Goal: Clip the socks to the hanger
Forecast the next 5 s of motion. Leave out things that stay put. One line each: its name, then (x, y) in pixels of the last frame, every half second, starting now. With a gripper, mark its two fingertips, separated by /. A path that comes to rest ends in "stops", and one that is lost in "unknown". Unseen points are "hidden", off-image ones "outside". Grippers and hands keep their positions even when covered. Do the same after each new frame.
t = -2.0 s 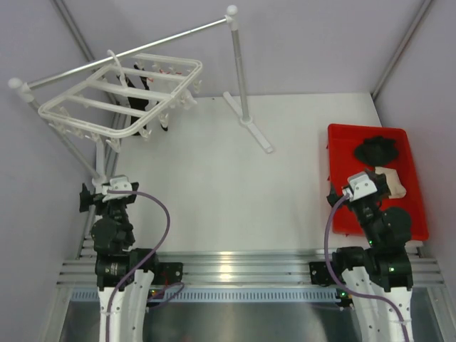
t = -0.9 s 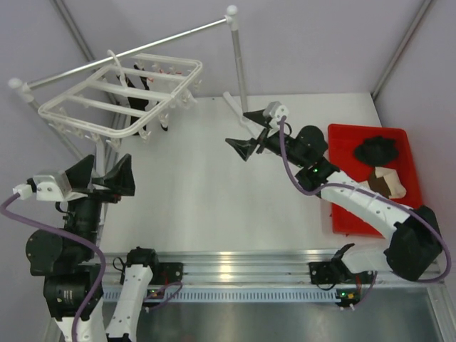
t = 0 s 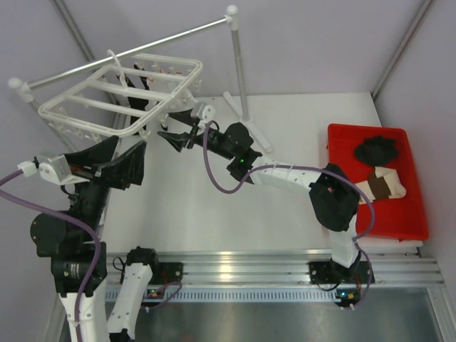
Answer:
white clip hanger with black and white socks: (123, 97) (122, 95) (120, 97) (120, 96) (132, 86) (139, 82) (150, 81) (161, 81) (157, 83) (157, 82) (160, 80)
robot's left gripper: (116, 134)/(141, 139) (124, 121)/(150, 127) (142, 122)/(161, 126) (153, 127)/(167, 128) (151, 122)/(164, 118) (153, 121)/(168, 117) (145, 125)/(160, 121) (149, 121)/(161, 118) (150, 122)/(165, 118) (152, 115)/(166, 112) (154, 112)/(167, 110)
robot's right gripper: (158, 132)/(166, 115) (160, 124)/(162, 121) (160, 122)/(162, 119) (162, 127)/(164, 123) (162, 130)/(164, 126) (162, 132)/(163, 128) (160, 126)/(161, 122) stops

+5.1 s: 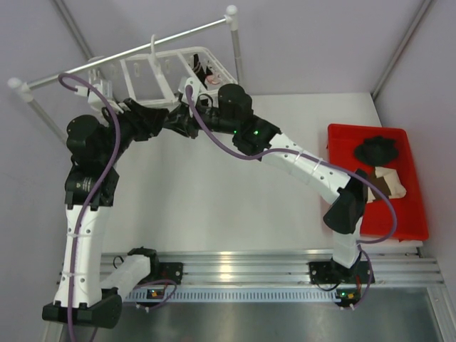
robot's left gripper: (154, 111)/(166, 109) (159, 109)/(159, 109) (159, 110)/(159, 110) (161, 113)/(161, 113) stops
robot's right gripper: (161, 124)/(162, 120) (162, 125)/(163, 121) (169, 143)/(176, 121) (267, 154)/(281, 132) (366, 187)/(372, 176) (365, 193)/(368, 183) (358, 188)/(358, 187) (360, 182)/(360, 182) (348, 182)/(350, 179) stops

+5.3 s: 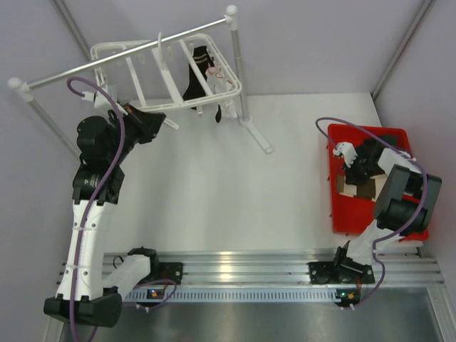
brown and beige striped sock: (371, 181) (371, 175) (364, 153) (314, 127) (268, 131) (232, 139) (202, 144) (200, 144) (199, 141) (196, 139) (192, 138)
brown and beige striped sock: (362, 188) (362, 188) (354, 184) (353, 184) hidden hidden hidden hidden hidden hidden hidden
robot's right gripper: (346, 183)/(346, 182) (361, 166)/(362, 165) (365, 133)/(366, 133) (324, 101)/(325, 101) (249, 122)/(249, 121) (210, 139)/(210, 139) (200, 127)/(201, 127) (198, 128)/(199, 127) (195, 125)/(196, 124) (192, 122)/(192, 121) (194, 121)/(194, 121)

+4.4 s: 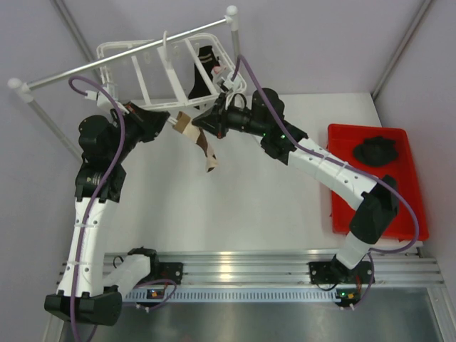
white clip hanger with black and white socks: (170, 73) (170, 76) (168, 75) (169, 77) (168, 77) (168, 77) (167, 77) (167, 77) (166, 77) (163, 78) (161, 78)
brown and beige striped sock: (197, 139) (190, 138) (199, 135) (205, 133) (209, 137) (207, 137) (206, 137) (210, 136) (208, 138) (207, 140) (207, 142)
robot's left gripper: (167, 113)/(168, 113) (159, 118)/(169, 115) (139, 116)/(150, 115) (142, 122)/(154, 122) (156, 117)/(163, 117) (158, 115)/(164, 115) (160, 115)/(165, 115) (160, 115)/(166, 115) (161, 116)/(166, 116) (158, 119)/(167, 121) (160, 120)/(171, 121)
robot's right gripper: (192, 122)/(192, 121) (193, 122)/(193, 121) (200, 117)/(200, 117) (206, 114)/(207, 113) (206, 115)/(206, 114) (207, 125)/(213, 113) (186, 143)/(192, 126) (177, 131)/(184, 116) (177, 124)/(179, 120) (170, 128)/(171, 124) (166, 133)/(167, 129)

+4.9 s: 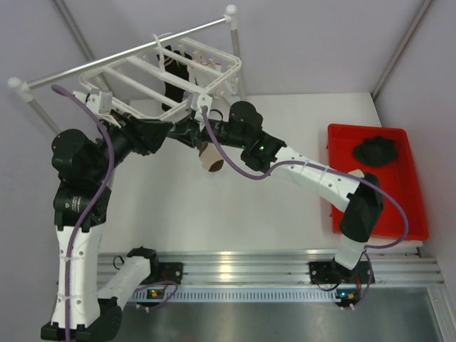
brown and beige striped sock: (207, 143) (207, 139) (199, 142) (196, 144) (205, 138) (205, 136) (194, 143) (194, 144) (198, 141) (201, 139) (194, 142)
robot's right gripper: (166, 133)/(167, 129) (166, 133)/(168, 128) (163, 128)/(165, 124) (163, 131)/(164, 126) (162, 129)/(163, 125) (160, 129)/(162, 125) (161, 132)/(162, 127) (161, 136)/(163, 126) (163, 133)/(164, 129) (165, 134)/(166, 130) (176, 150)/(182, 128)

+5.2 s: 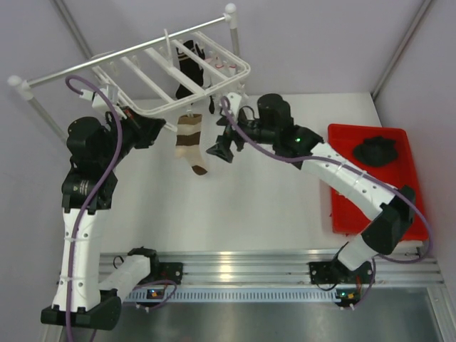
brown and beige striped sock: (190, 143) (196, 140) (192, 142) (203, 139) (193, 141) (199, 138) (198, 139) (204, 135) (197, 139) (204, 136) (201, 140)
brown and beige striped sock: (353, 184) (353, 184) (353, 184) (354, 184) (356, 184) (365, 181) (330, 149) (252, 143) (208, 165) (200, 160) (197, 153)
robot's left gripper: (162, 120)/(162, 120) (163, 119)/(163, 119) (164, 120)/(164, 120) (164, 119)/(164, 119) (164, 119)/(164, 119) (164, 119)/(165, 119) (165, 117)/(165, 117) (166, 115)/(166, 115) (170, 117)/(170, 116) stops
robot's right gripper: (206, 150)/(216, 124) (321, 162)/(332, 145) (346, 182)/(347, 167) (339, 193)/(337, 180) (339, 187)/(339, 186) (348, 170)/(348, 169) (320, 128)/(321, 127) (251, 119)/(251, 118) (200, 142)/(201, 141) (189, 135)/(190, 134) (186, 134)/(186, 133)

